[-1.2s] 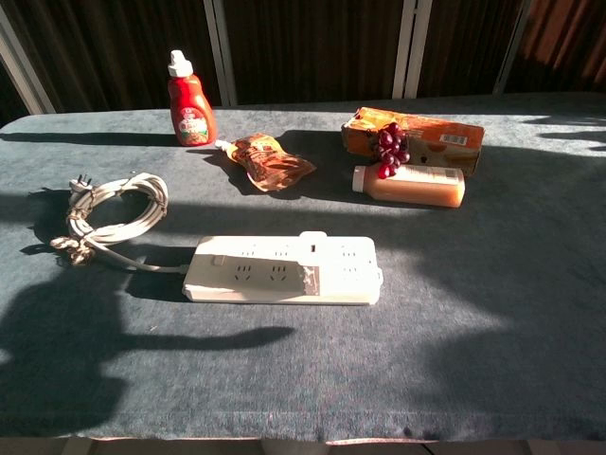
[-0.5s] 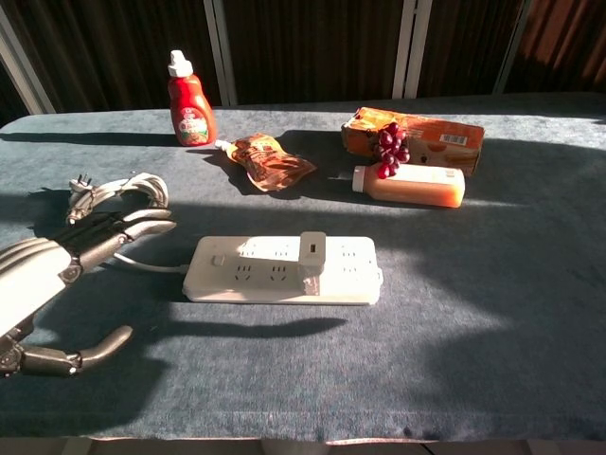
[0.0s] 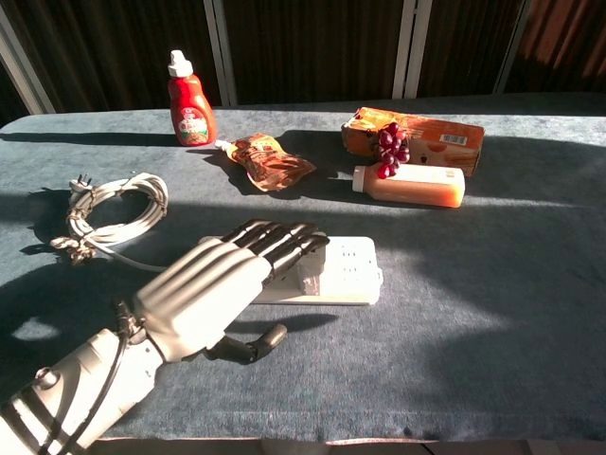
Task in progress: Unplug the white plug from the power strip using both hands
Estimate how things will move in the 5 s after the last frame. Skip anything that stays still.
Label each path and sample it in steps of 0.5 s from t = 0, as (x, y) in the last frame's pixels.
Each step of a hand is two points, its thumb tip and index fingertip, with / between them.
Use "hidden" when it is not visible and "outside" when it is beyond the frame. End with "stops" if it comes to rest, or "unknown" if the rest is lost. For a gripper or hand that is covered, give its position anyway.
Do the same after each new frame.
white plug: (312, 260) (312, 260) (312, 260) (312, 260) (314, 261) (322, 266) (320, 263) (319, 268) (319, 258) (268, 235) (139, 209)
left robot hand: (283, 329)/(329, 240) (305, 314)/(348, 229) (319, 304)/(358, 223) (327, 302)/(363, 226) (332, 298)/(365, 232) (339, 301)/(366, 246) (338, 298)/(364, 244) (337, 301)/(362, 251) (337, 288)/(360, 243) (287, 263)/(310, 220) (160, 236)/(185, 191)
right robot hand: outside outside outside outside outside (533, 293)/(449, 240) (451, 314)/(372, 280) (425, 309)/(351, 282) (416, 315)/(344, 286) (450, 276)/(371, 244) (537, 176)/(437, 135)

